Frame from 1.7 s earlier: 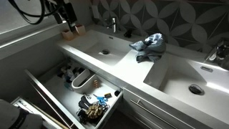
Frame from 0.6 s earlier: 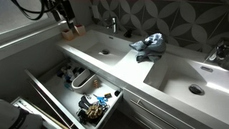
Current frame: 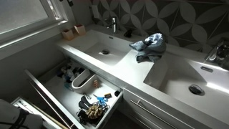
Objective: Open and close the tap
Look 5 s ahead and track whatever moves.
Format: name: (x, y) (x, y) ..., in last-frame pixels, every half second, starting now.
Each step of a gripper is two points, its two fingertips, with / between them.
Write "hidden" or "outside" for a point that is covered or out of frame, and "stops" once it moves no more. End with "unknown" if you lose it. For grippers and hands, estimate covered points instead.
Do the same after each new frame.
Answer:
gripper: (72, 6)/(64, 1) (87, 2)/(84, 1) (96, 6)/(95, 6) (96, 7)/(96, 7) (96, 7)/(96, 7) (94, 10)/(94, 10) (97, 13)/(97, 13) (100, 14)/(100, 14) (103, 17)/(103, 17) (104, 19)/(104, 18) (104, 19)/(104, 19)

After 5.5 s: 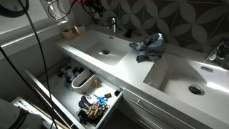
gripper: (101, 17)/(101, 17) (103, 19)/(103, 19) (106, 20)/(106, 20) (107, 21)/(107, 21) (110, 21)/(110, 21) (110, 23)/(110, 23) (112, 23)/(112, 23) stops

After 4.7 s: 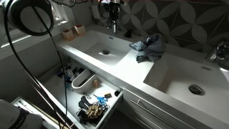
gripper: (112, 24)/(112, 23) (113, 25)/(113, 25) (114, 22)/(114, 22) (114, 19)/(114, 19) (118, 21)/(118, 21) (117, 14)/(117, 14) (110, 7)/(110, 6) (108, 8)/(108, 8) (108, 9)/(107, 9) (106, 10)/(106, 10) (105, 10)/(105, 10)

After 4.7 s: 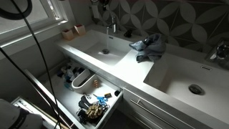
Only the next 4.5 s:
gripper: (105, 10)/(105, 10) (107, 11)/(107, 11) (110, 13)/(110, 13) (112, 14)/(112, 14) (113, 16)/(113, 16) (113, 19)/(113, 19) (112, 14)/(112, 14) (108, 7)/(106, 6) (104, 4)/(96, 4) (100, 5)/(89, 8)

